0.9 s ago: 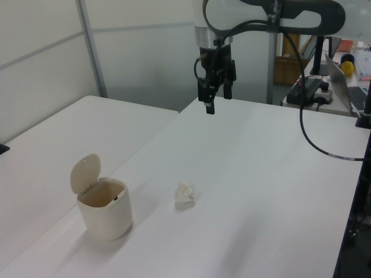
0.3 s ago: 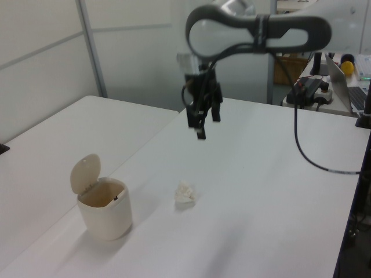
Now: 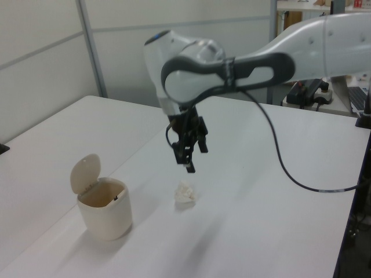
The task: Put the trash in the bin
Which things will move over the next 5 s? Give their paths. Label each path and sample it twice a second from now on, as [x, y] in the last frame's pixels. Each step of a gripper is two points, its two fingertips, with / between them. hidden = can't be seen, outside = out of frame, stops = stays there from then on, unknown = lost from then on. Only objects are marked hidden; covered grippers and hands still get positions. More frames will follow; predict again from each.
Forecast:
crumpled white paper: [185, 193] [185, 193] [183, 193] [179, 193] [174, 191] [162, 183] [133, 165] [108, 162] [107, 194] hidden hidden
gripper: [203, 153]/[191, 171] [193, 172]/[181, 190] [191, 180]/[182, 194] [189, 190]/[183, 199] [184, 194]/[184, 194] [176, 186]/[176, 187] [151, 169]/[151, 170] [120, 169]/[119, 169] [116, 186]/[114, 188] [122, 184]/[113, 198] [168, 152]/[154, 170]

